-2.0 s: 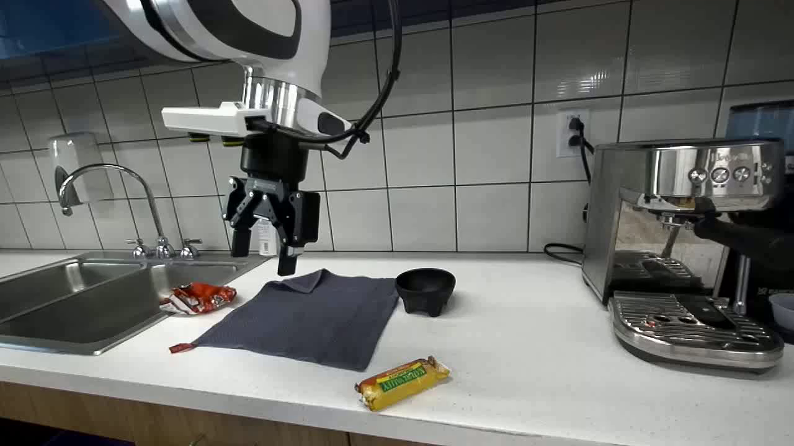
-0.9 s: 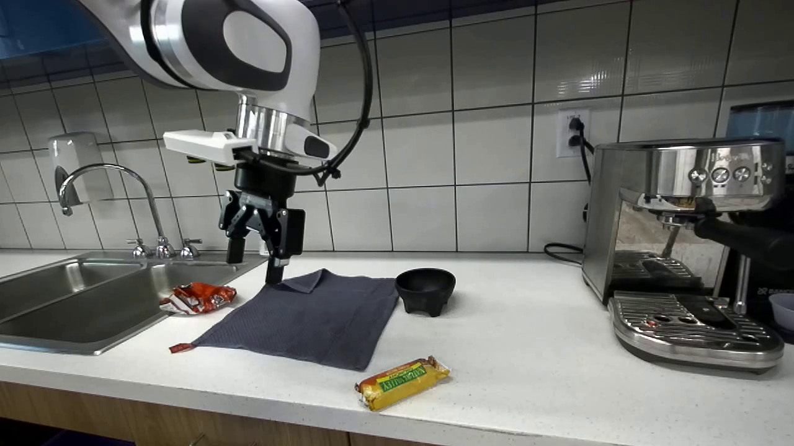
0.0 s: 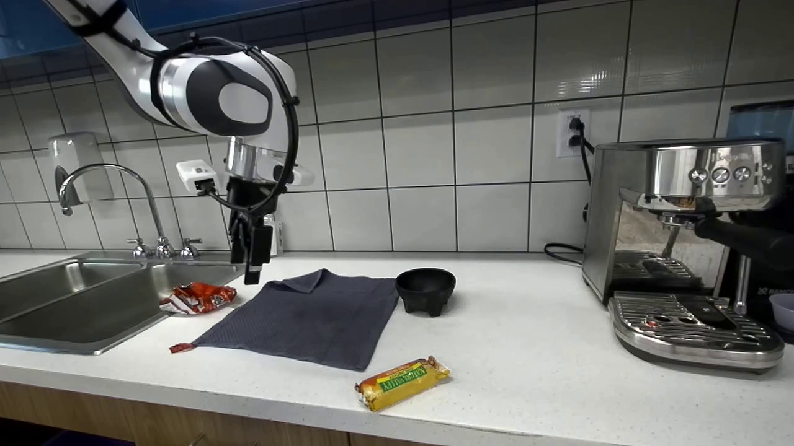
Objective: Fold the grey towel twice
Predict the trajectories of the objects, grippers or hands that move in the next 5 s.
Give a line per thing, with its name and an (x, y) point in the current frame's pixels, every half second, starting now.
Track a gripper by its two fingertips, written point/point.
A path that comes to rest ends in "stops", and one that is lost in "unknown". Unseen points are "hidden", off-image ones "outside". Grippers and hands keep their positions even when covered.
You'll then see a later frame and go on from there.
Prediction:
gripper: (253, 284)/(237, 265) (262, 284)/(255, 265) (272, 286)/(269, 268) (284, 288)/(282, 270) (290, 289)/(290, 271) (294, 288)/(295, 269) (294, 290)/(296, 270) (292, 293)/(295, 273) (294, 293)/(297, 273) (294, 292)/(297, 273) (296, 289)/(297, 281)

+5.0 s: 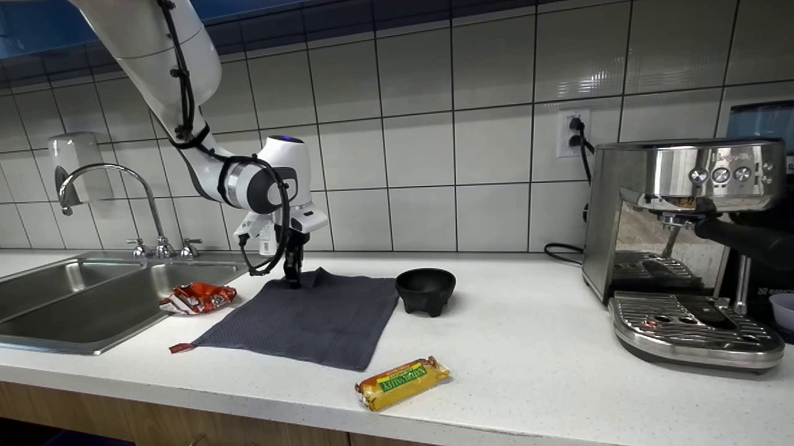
gripper: (296, 289)/(297, 281) (297, 285)/(297, 284) (300, 282)/(300, 281) (306, 272)/(306, 271) (312, 267)/(312, 266) (316, 262)/(316, 261) (314, 260)/(314, 259) (317, 254)/(317, 253) (324, 256)/(324, 256) (326, 264)/(326, 263) (333, 271)/(333, 270)

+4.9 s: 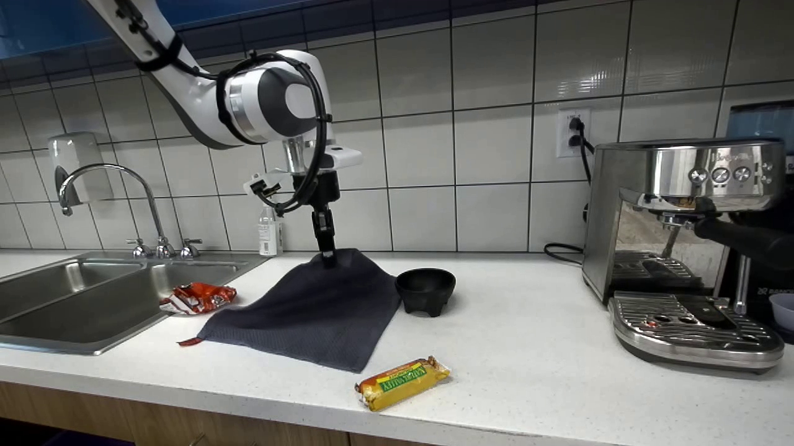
grey towel: (316, 312) (318, 316) (318, 320) (315, 324) (314, 328) stops
gripper: (331, 268)/(331, 267) (331, 280)/(331, 280) (332, 293)/(331, 293) (329, 313)/(329, 313) (327, 333)/(323, 327) (331, 321)/(324, 310) (335, 302)/(328, 292) (336, 286)/(328, 275) (339, 281)/(328, 269) (342, 286)/(332, 273) (363, 287)/(353, 274)

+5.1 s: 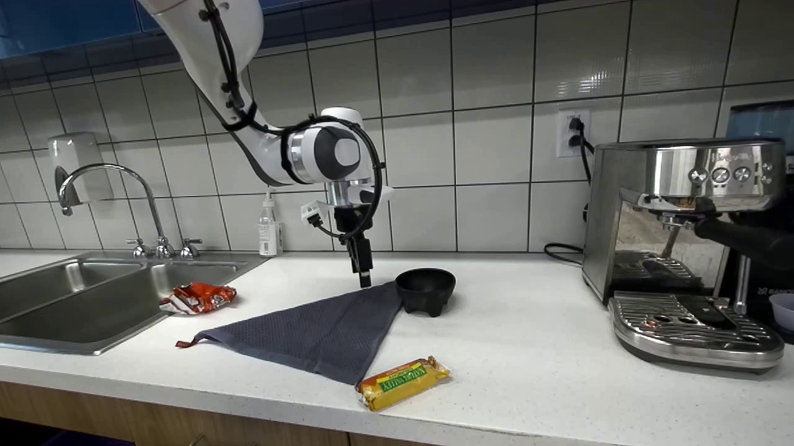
gripper: (367, 288)/(357, 274) (382, 289)/(372, 276) (391, 288)/(380, 275) (391, 289)/(380, 276) (391, 289)/(380, 277) (391, 289)/(380, 277) (391, 289)/(380, 277) (391, 289)/(380, 277) (391, 290)/(380, 277) (398, 293)/(387, 281) (402, 293)/(391, 281)

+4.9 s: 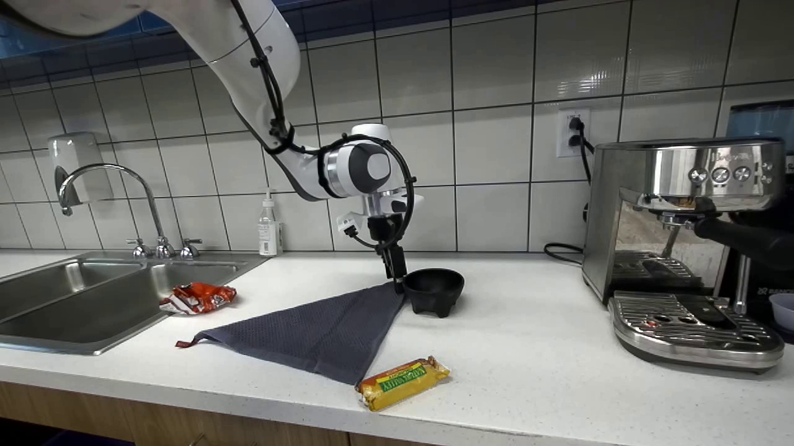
grey towel: (316, 332) (316, 332) (318, 331) (319, 329) (320, 328) (323, 327) (325, 324) stops
gripper: (402, 293)/(391, 280) (403, 296)/(393, 283) (408, 293)/(398, 280) (408, 292)/(400, 283) (406, 288)/(405, 286) (407, 285)/(406, 285) (408, 279)/(407, 278) (407, 270)/(406, 269) (400, 262)/(400, 262) (389, 256)/(388, 255) (373, 250)/(372, 250)

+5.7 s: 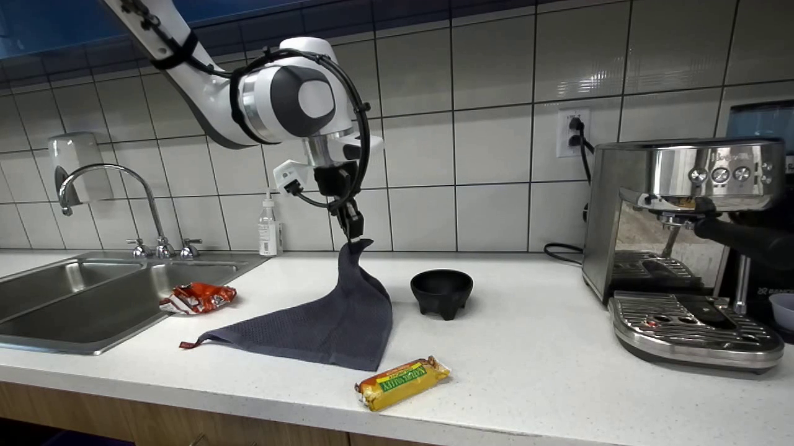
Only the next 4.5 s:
grey towel: (323, 318) (318, 320) (314, 321) (309, 322) (301, 322) (291, 322) (283, 322) (283, 324) (281, 331) (282, 331)
gripper: (357, 253)/(357, 252) (340, 254)/(339, 253) (321, 253)/(321, 253) (303, 256)/(303, 256) (289, 259)/(288, 259) (267, 266)/(267, 265) (256, 271)/(255, 271) (255, 277)/(254, 276) (258, 285)/(249, 275) (261, 286)/(244, 268)

